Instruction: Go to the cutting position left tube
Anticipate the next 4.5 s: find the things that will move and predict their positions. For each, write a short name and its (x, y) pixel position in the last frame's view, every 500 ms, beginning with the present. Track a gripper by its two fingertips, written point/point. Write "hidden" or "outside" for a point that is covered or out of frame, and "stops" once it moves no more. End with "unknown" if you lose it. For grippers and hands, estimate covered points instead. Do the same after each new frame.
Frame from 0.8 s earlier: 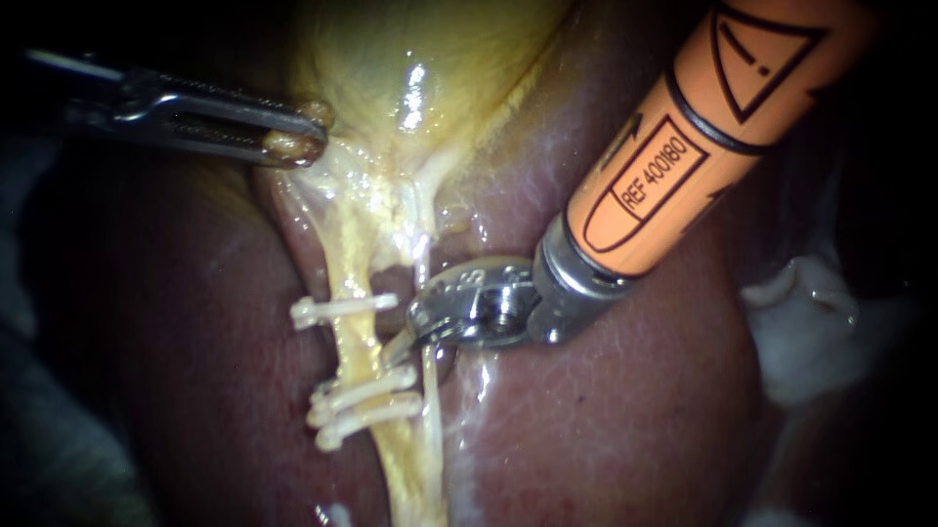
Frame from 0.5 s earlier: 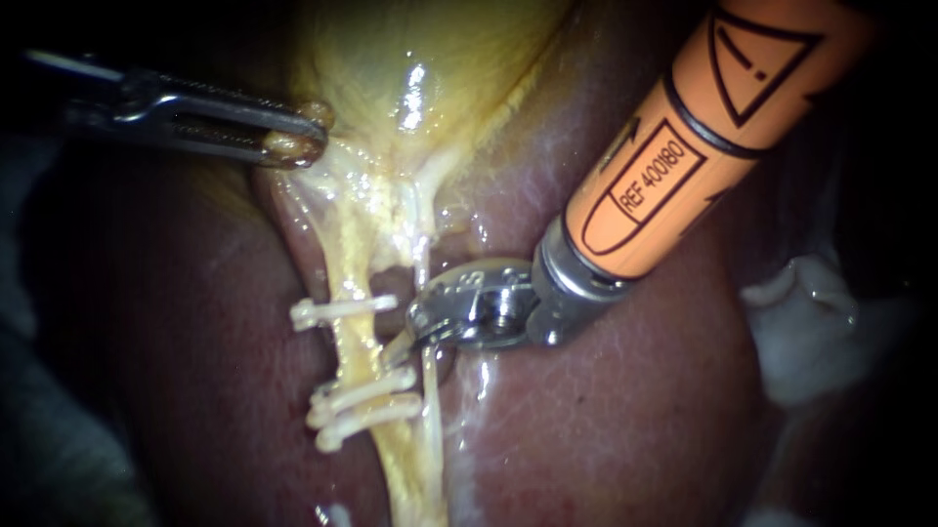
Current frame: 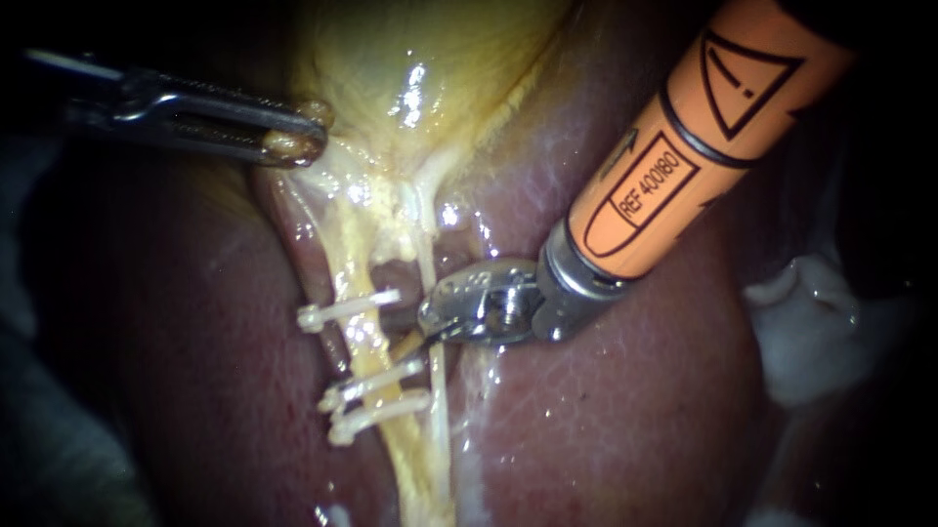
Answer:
right gripper: (331, 335)/(321, 405) (356, 312)/(350, 384) (378, 297)/(373, 369) (403, 291)/(405, 360) (417, 301)/(424, 368) (404, 290)/(415, 352) (402, 296)/(415, 352) (366, 308)/(379, 363) (319, 321)/(332, 375) (273, 333)/(285, 387)

